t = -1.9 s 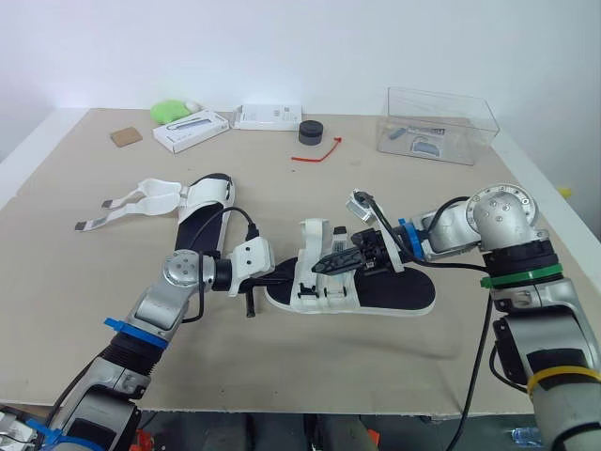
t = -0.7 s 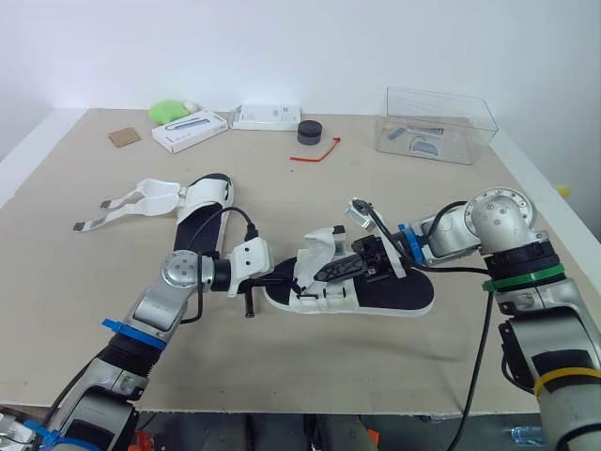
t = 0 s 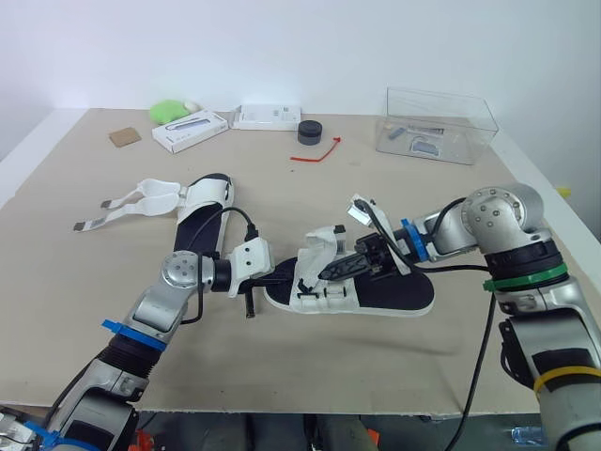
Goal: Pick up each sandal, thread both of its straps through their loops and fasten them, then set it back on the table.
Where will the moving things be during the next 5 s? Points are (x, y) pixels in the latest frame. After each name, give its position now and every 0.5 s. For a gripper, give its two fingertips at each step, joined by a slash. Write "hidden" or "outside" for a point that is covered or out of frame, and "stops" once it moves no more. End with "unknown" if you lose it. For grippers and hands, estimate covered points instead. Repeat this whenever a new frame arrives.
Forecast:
right gripper: (319, 273)/(318, 277) (319, 269)/(317, 272) (320, 292)/(315, 301) (321, 316)/(313, 330) (317, 332)/(308, 347) (296, 324)/(290, 330) (289, 328)/(286, 333) (291, 302)/(289, 306) (298, 281)/(296, 284) (307, 272)/(305, 276) (308, 262)/(306, 265)

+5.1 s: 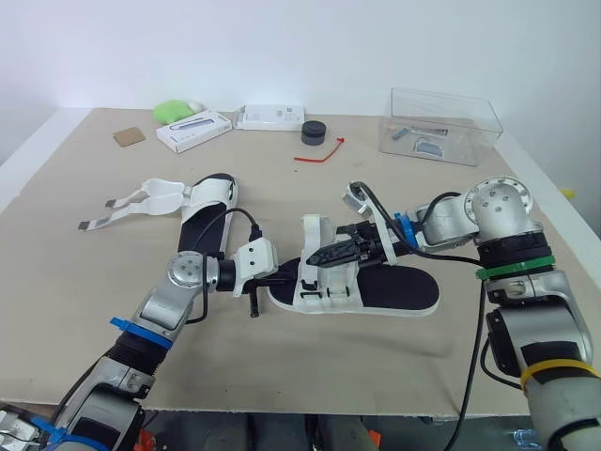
right gripper: (308, 259)/(306, 263) (310, 269)/(308, 272) (314, 271)/(313, 275) (310, 277)/(308, 280) (302, 284)/(300, 288) (301, 271)/(299, 274) (309, 257)/(306, 264) (324, 264)/(318, 281) (334, 279)/(323, 303) (323, 313)/(306, 332) (310, 314)/(299, 324)

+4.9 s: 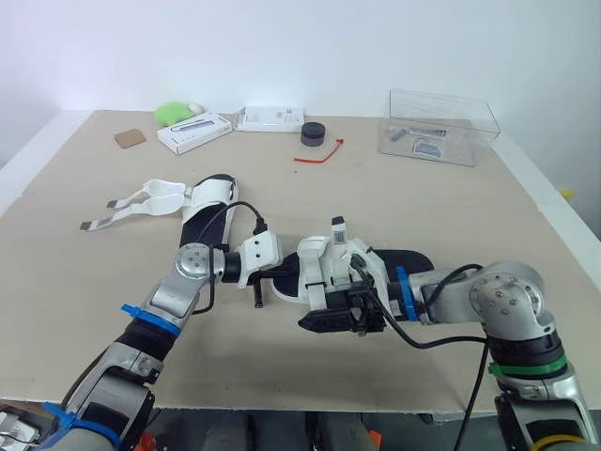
right gripper: (310, 312)/(298, 323) (309, 320)/(306, 325) (324, 344)/(321, 348) (327, 343)/(319, 334) (328, 335)/(312, 310) (320, 327)/(306, 305) (304, 291)/(301, 290) (301, 243)/(299, 246) (314, 225)/(305, 234) (316, 213)/(304, 226) (314, 206)/(308, 213)

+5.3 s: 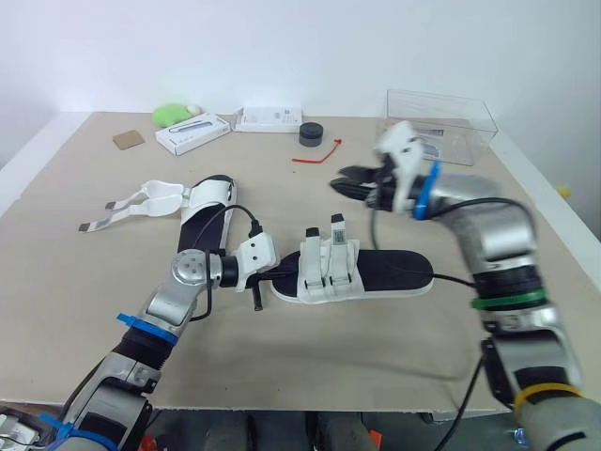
white and black sandal: (349, 271) (343, 275) (333, 285) (348, 275) (377, 250) (407, 225) (419, 222) (412, 221) stops
white and black sandal: (198, 216) (188, 220) (188, 220) (188, 220) (188, 220) (188, 220) (188, 220) (188, 220) (188, 220) (188, 220) (183, 218)
left gripper: (299, 271)/(299, 275) (298, 243)/(306, 287) (282, 258)/(290, 305) (276, 257)/(286, 302) (277, 244)/(291, 287) (277, 232)/(296, 271) (279, 240)/(295, 281) (227, 215)/(275, 236) (194, 214)/(251, 223) (189, 208)/(244, 215) (208, 202)/(223, 206)
right gripper: (338, 171)/(329, 184) (371, 231)/(362, 260) (341, 250)/(340, 262) (352, 246)/(352, 251) (389, 226)/(387, 230) (426, 207)/(422, 210) (449, 225)/(413, 240) (333, 209)/(324, 247) (312, 209)/(305, 249) (304, 210)/(297, 250) (303, 210)/(296, 250)

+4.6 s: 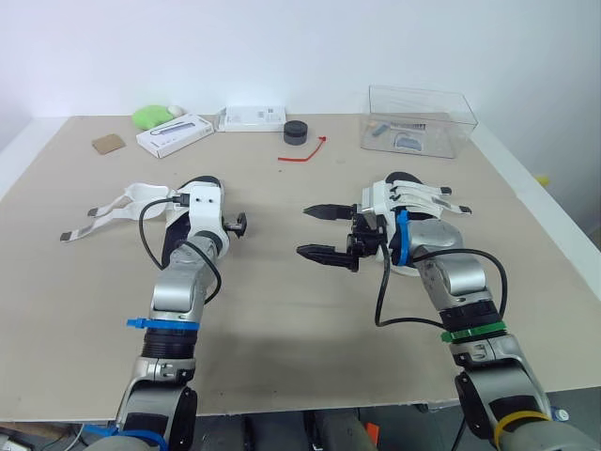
white and black sandal: (188, 220) (182, 217) (224, 245) (248, 303) (254, 298) stops
left gripper: (190, 207)/(243, 213) (212, 201)/(218, 204) (250, 252)/(254, 256) (263, 327)/(263, 332) (272, 324)/(272, 328) (263, 317)/(269, 341) (238, 291)/(251, 341) (227, 252)/(242, 283) (239, 233)/(257, 244) (250, 239)/(262, 237) (259, 233)/(271, 224)
right gripper: (303, 210)/(296, 250) (303, 210)/(296, 250) (322, 211)/(313, 251) (327, 226)/(318, 267) (327, 223)/(318, 263) (325, 226)/(317, 266) (325, 244)/(319, 274) (319, 280)/(317, 291) (310, 294)/(309, 299) stops

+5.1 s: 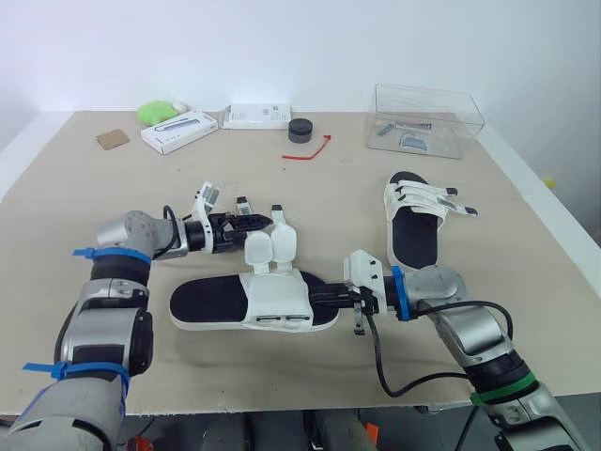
left gripper: (261, 231)/(273, 221) (263, 225)/(274, 214) (265, 212)/(267, 208) (274, 219)/(275, 215) (284, 261)/(286, 258) (273, 265)/(274, 256) (239, 317)/(235, 283) (231, 350)/(228, 327) (259, 353)/(261, 348) (256, 290)/(258, 287) (266, 277)/(268, 274)

